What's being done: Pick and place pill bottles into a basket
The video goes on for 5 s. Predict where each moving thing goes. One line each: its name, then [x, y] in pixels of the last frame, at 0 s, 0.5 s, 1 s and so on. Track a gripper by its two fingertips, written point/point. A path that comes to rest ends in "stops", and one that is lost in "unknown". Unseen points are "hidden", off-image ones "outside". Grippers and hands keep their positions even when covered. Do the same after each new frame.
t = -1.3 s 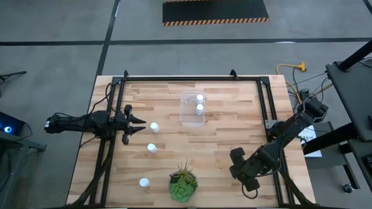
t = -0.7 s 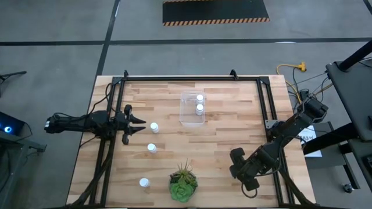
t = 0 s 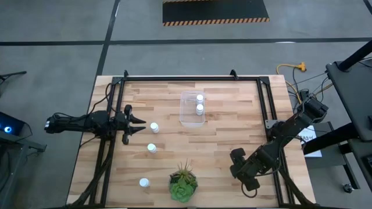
white pill bottle: hidden hidden hidden hidden hidden [211, 122] [207, 114] [203, 115] [200, 117] [198, 118] [199, 119]
robot's right gripper: [238, 177]/[235, 169] [237, 175]/[235, 170] [233, 170]/[230, 164] [226, 157]/[224, 152] [219, 143]/[217, 137] [213, 123]/[211, 118] [211, 113]/[210, 107] [203, 113]/[202, 108] [201, 118]/[200, 113] [200, 121]/[198, 117] [200, 122]/[198, 118]

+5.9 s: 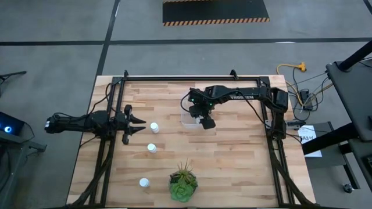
robot's right gripper: [200, 123]/[197, 116] [199, 122]/[197, 115] [200, 130]/[197, 122] [201, 144]/[198, 137] [209, 143]/[205, 135] [220, 140]/[216, 132] [224, 135]/[220, 126] [232, 133]/[229, 123] [235, 134]/[231, 125] [243, 132]/[240, 123] [243, 133]/[240, 123]

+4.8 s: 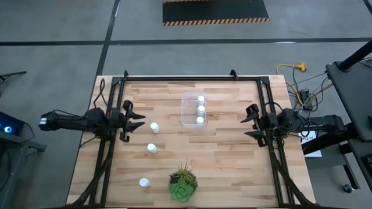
robot's left gripper: [147, 119]/[147, 123] [153, 124]/[152, 129] [166, 142]/[164, 147] [167, 145]/[165, 149] [160, 148]/[158, 153] [160, 157]/[157, 162] [153, 169]/[150, 174] [147, 178]/[145, 183] [147, 179]/[145, 184] [142, 173]/[142, 178] [144, 180]/[143, 185]
robot's right gripper: [243, 132]/[240, 123] [241, 134]/[238, 124] [234, 133]/[232, 125] stops

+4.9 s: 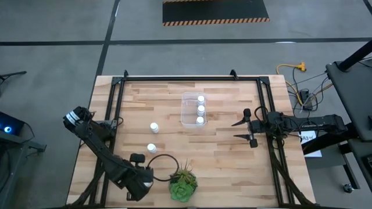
robot's left gripper: [143, 178]/[142, 183] [143, 178]/[143, 188] [145, 179]/[144, 194] [145, 177]/[144, 191] [144, 176]/[144, 190] [145, 176]/[144, 190] [145, 176]/[144, 189] [144, 179]/[144, 187] [145, 180]/[145, 186] [146, 178]/[146, 185] [147, 173]/[147, 179]

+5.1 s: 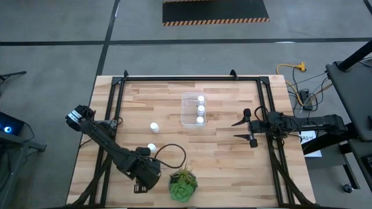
robot's left gripper: [148, 170]/[148, 177] [157, 155]/[157, 162] [168, 135]/[168, 141] [176, 114]/[176, 120] [184, 109]/[184, 114] [188, 111]/[188, 117] [187, 113]/[187, 118] [187, 114]/[187, 120] stops

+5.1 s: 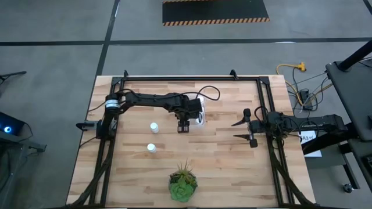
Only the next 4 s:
robot's left gripper: [186, 116]/[186, 122] [185, 117]/[186, 123] [185, 118]/[186, 124] [185, 118]/[185, 124] [186, 117]/[187, 123] [186, 116]/[187, 124] [181, 116]/[182, 124] [179, 123]/[179, 131] [169, 136]/[169, 144]

